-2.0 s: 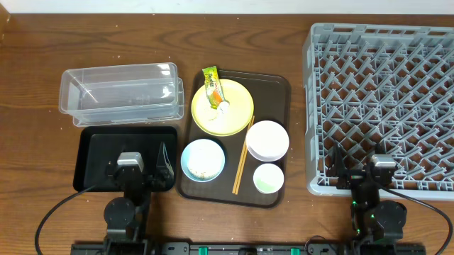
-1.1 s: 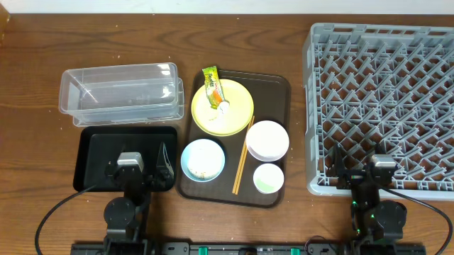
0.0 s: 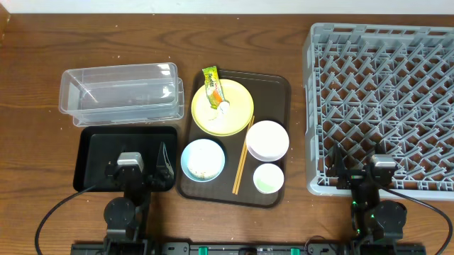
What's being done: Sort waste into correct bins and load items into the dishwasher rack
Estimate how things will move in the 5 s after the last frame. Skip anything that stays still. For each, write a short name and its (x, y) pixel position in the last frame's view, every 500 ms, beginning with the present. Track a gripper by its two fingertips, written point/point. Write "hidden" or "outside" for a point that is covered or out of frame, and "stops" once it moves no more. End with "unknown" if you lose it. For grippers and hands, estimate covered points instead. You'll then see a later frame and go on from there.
crumpled white tissue: (218, 114) (218, 114) (218, 114) (218, 114) (218, 114) (218, 114) hidden hidden hidden hidden (158, 90)
robot's left gripper: (128, 145)/(164, 144) (128, 147)/(164, 146) (129, 122)/(166, 122) (137, 113)/(173, 112) (164, 79)/(197, 84) (201, 101)/(228, 111) (218, 116)/(222, 118) (207, 89)/(208, 90) (156, 77)/(174, 79) (192, 71)/(212, 77) (204, 91)/(225, 96)
robot's right gripper: (335, 144)/(374, 144) (344, 138)/(385, 141) (354, 107)/(398, 111) (340, 105)/(379, 107) stops

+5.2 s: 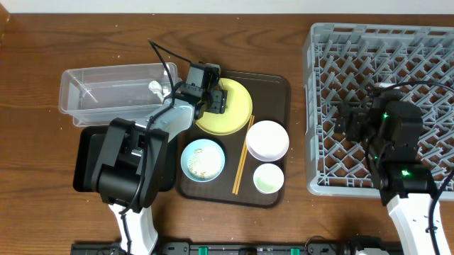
green-yellow snack wrapper: hidden (220, 91) (212, 74) (161, 79) (149, 90) (149, 97) (149, 97) (149, 97) (149, 97) (148, 94) (146, 87)
crumpled white tissue: (158, 90) (158, 90) (158, 90) (158, 90) (158, 90) (158, 90) (158, 90) (158, 90) (158, 89) (158, 87) (159, 80)
clear plastic bin: (121, 94) (121, 94) (121, 94) (121, 94) (121, 94) (121, 94) (121, 94) (121, 93) (121, 93) (121, 89) (122, 81)
shallow black bin: (126, 159) (126, 159) (126, 159) (126, 159) (126, 159) (126, 159) (126, 159) (126, 158) (127, 156) (128, 149) (129, 137)
robot's left gripper: (203, 93)/(224, 98) (212, 96)/(214, 96) (205, 80)/(206, 80) (139, 78)/(143, 77) (130, 90)/(148, 87) (177, 115)/(193, 117) (171, 129)/(172, 129) (126, 141)/(126, 140) (128, 136)/(128, 135) (130, 123)/(130, 122) (127, 103)/(128, 101)

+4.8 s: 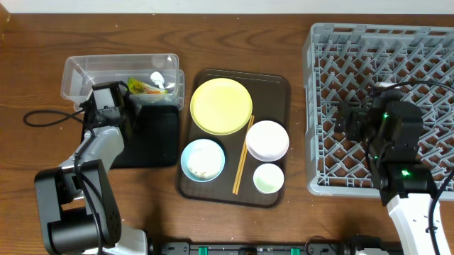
light blue bowl: (203, 161) (203, 161) (203, 161) (203, 161) (203, 161) (203, 161) (203, 161) (203, 161) (207, 162) (215, 164) (215, 164)
rice leftovers: (204, 162) (204, 162) (204, 162) (204, 162) (204, 162) (204, 162) (204, 162) (204, 162) (208, 163) (215, 166) (215, 166)
robot's left gripper: (128, 108)/(129, 106) (127, 102)/(129, 100) (129, 116)/(129, 116) (125, 116)/(126, 115) (122, 108)/(123, 107) (119, 111)/(120, 110) (159, 121)/(167, 117) (207, 146)/(219, 150) (215, 161)/(227, 166) (218, 167)/(229, 173) (223, 154)/(233, 159)

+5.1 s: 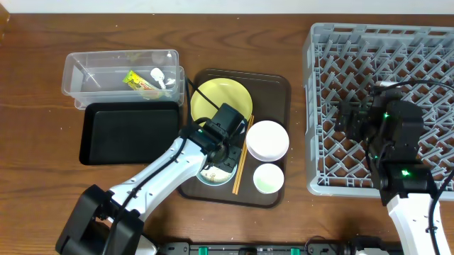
light blue bowl: (215, 164) (214, 164) (214, 164) (207, 154) (205, 152) (202, 149) (198, 141) (170, 125) (151, 121) (148, 116) (149, 114)
rice leftovers: (215, 166) (215, 166) (215, 166) hidden hidden hidden hidden (168, 128) (144, 130) (142, 138) (143, 140)
robot's left gripper: (225, 156)/(235, 161) (233, 162)/(246, 169) (235, 167)/(246, 173) (225, 160)/(230, 163) (218, 155)/(229, 161) (224, 157)/(225, 157) (227, 143)/(228, 144) (186, 119)/(186, 119) (155, 110)/(156, 110) (144, 102)/(144, 102) (143, 100)/(143, 100)

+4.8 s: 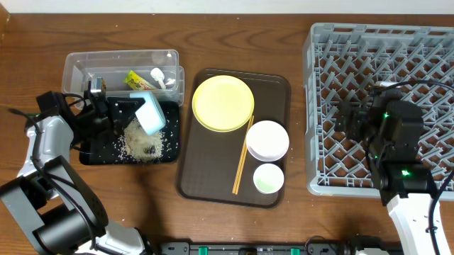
light blue bowl: (148, 113) (151, 116) (148, 118) (145, 120) (147, 114) (163, 117) (194, 135) (213, 146) stops
robot's left gripper: (143, 100)/(143, 100) (143, 100)/(142, 100) (142, 100)/(142, 99) (143, 109)/(144, 108) (143, 102)/(143, 102) (169, 108)/(169, 108) (218, 138)/(218, 138) (217, 144)/(232, 150) (226, 140)/(243, 149) (246, 158)/(262, 172) (247, 168)/(256, 175)

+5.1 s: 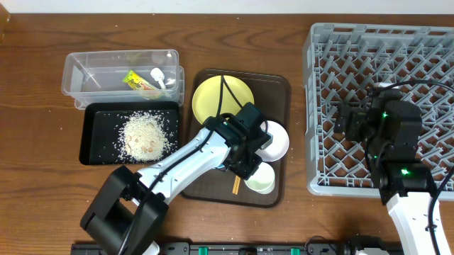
pale green-white cup: (260, 178) (252, 146) (245, 95) (253, 93) (264, 99) (274, 102) (274, 102) (274, 102) (281, 95) (300, 77) (327, 67)
robot's left gripper: (249, 170)/(254, 174) (245, 157)/(246, 157) (227, 82)/(228, 82) (242, 96)/(242, 95) (256, 104)/(256, 104) (262, 104)/(263, 104) (262, 104)/(263, 104) (262, 105)/(263, 105) (260, 104)/(263, 103) (219, 101)/(227, 98) (205, 95)/(215, 94)
robot's right gripper: (339, 105)/(378, 108) (339, 104)/(379, 107) (318, 98)/(352, 95) (280, 111)/(291, 91) (276, 122)/(279, 97) (275, 123)/(277, 98) (275, 120)/(277, 95) (276, 116)/(277, 98) (276, 111)/(278, 96) (297, 90)/(304, 80) (320, 76)/(334, 75)

